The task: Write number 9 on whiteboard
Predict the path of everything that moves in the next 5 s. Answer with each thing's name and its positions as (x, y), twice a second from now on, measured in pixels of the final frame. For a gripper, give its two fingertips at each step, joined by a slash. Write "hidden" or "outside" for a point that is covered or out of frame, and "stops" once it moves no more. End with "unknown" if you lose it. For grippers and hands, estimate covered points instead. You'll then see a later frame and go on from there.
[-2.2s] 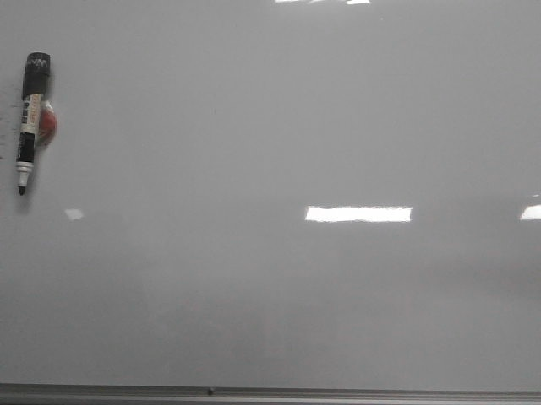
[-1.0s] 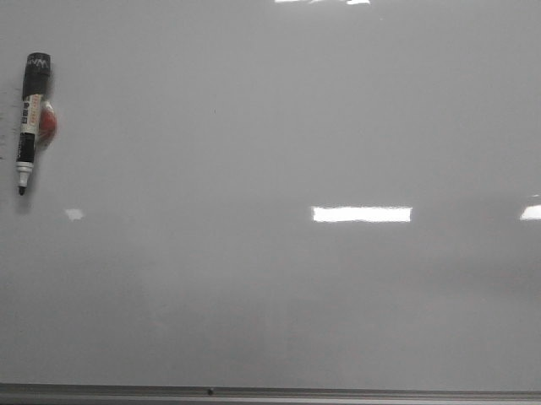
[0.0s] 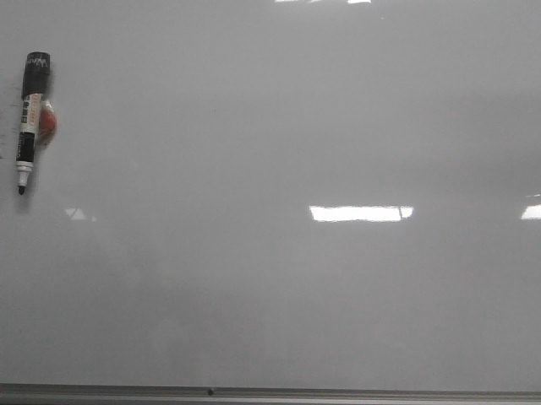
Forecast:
black and white marker with red magnet: (32, 122) (32, 122) (32, 122) (32, 122) (77, 110) (157, 87) (217, 84) (236, 100) (240, 98) (248, 90) (281, 94)
robot's left gripper: outside outside outside/(36, 136) (39, 164)/(86, 167) (58, 165)/(69, 165) (107, 149)/(118, 150) (249, 135)/(258, 134) (232, 187)/(231, 192) (228, 190)/(225, 197) (241, 182)/(239, 187) (268, 159)/(269, 162)
robot's right gripper: outside outside outside outside outside outside outside outside outside (245, 6)/(292, 84) (251, 15)/(267, 47)

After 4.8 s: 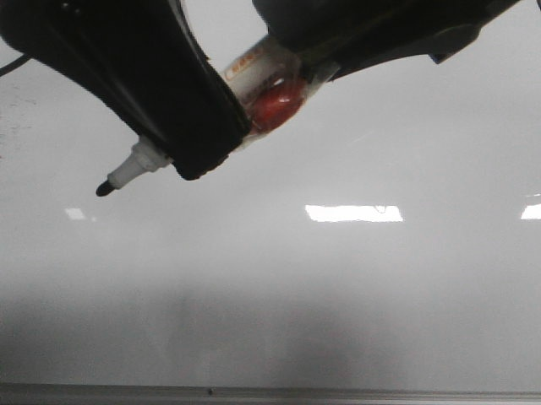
black and white marker with red magnet: (262, 78) (321, 125) (403, 140) (350, 117) (298, 95) (316, 119) (340, 32) (337, 205) (273, 105) (146, 73) (124, 64)
robot's left gripper: (266, 161)/(266, 165) (282, 134)/(296, 142) (88, 91)/(85, 91) (34, 113)/(34, 113) (34, 113)/(34, 113) (34, 113)/(34, 113) (34, 112)/(34, 112) (34, 112)/(34, 112) (61, 88)/(27, 88) (135, 112)/(113, 122) (126, 124)/(119, 127)
robot's right gripper: (244, 0)/(271, 54) (271, 32)/(285, 61) (421, 71)/(433, 82) outside (329, 12)/(344, 20) (317, 105)/(332, 111) (350, 5)/(364, 12) (345, 193)/(360, 196) (286, 58)/(295, 73) outside/(147, 19) outside/(132, 1)

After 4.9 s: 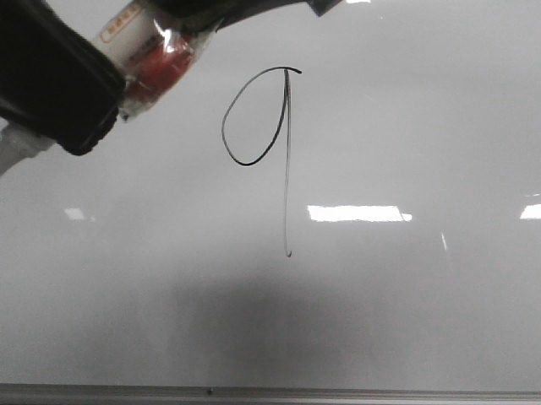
black and white marker with red magnet: (127, 56) (114, 99) (87, 146) (73, 134) (62, 124) stops
robot's left gripper: (125, 122)/(116, 126) (101, 177)/(94, 185) (56, 181)/(67, 183) (69, 161)/(80, 161) (64, 158)/(92, 157) outside/(42, 104) outside stops

